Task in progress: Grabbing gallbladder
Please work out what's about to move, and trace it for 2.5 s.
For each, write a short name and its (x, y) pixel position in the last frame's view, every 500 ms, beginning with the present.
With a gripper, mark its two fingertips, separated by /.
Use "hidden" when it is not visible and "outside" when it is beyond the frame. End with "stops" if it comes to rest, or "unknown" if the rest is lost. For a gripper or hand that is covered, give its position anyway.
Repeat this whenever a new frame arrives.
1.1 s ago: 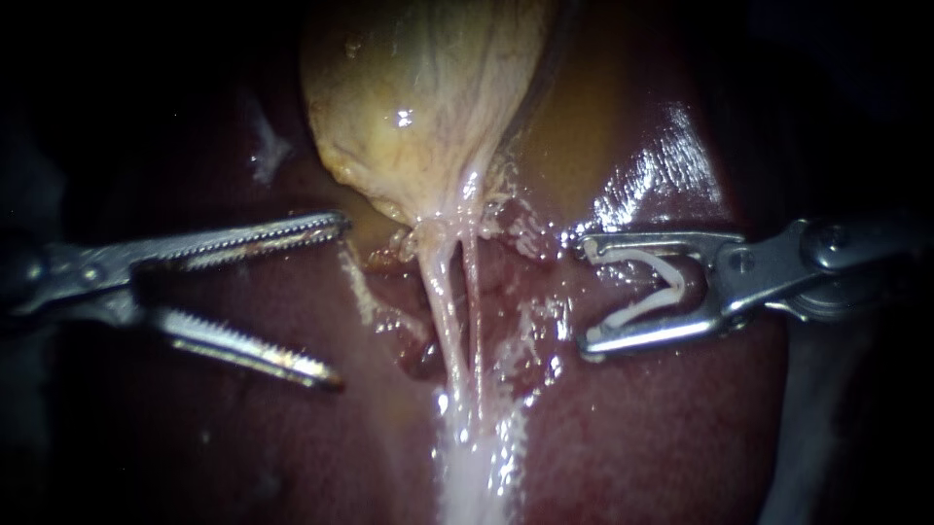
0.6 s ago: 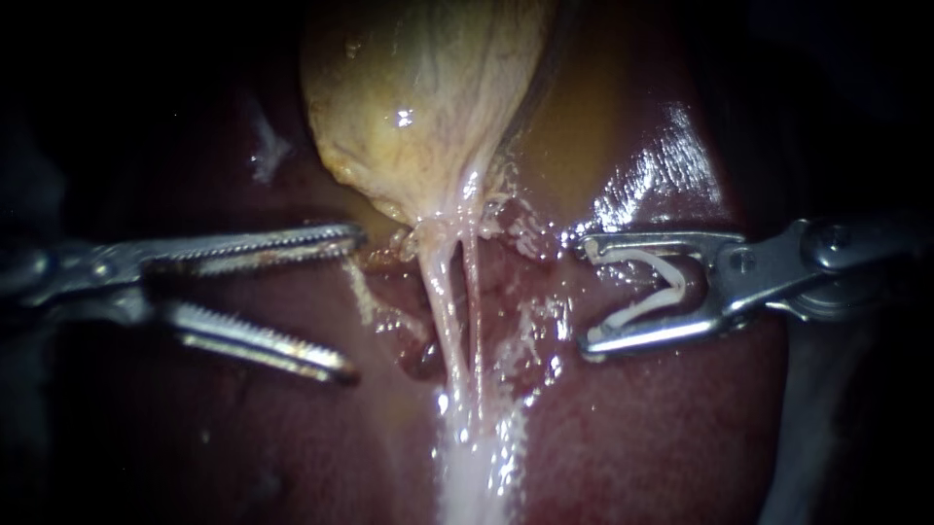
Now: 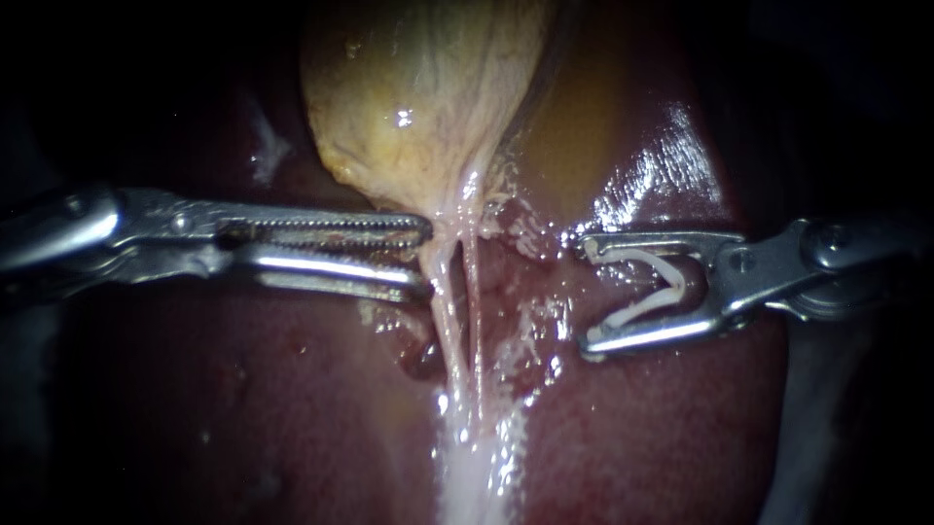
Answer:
left gripper: (429, 229)/(429, 290) (417, 194)/(426, 268) (432, 218)/(434, 264) (415, 214)/(417, 226) (388, 224)/(391, 236) (379, 213)/(381, 225)

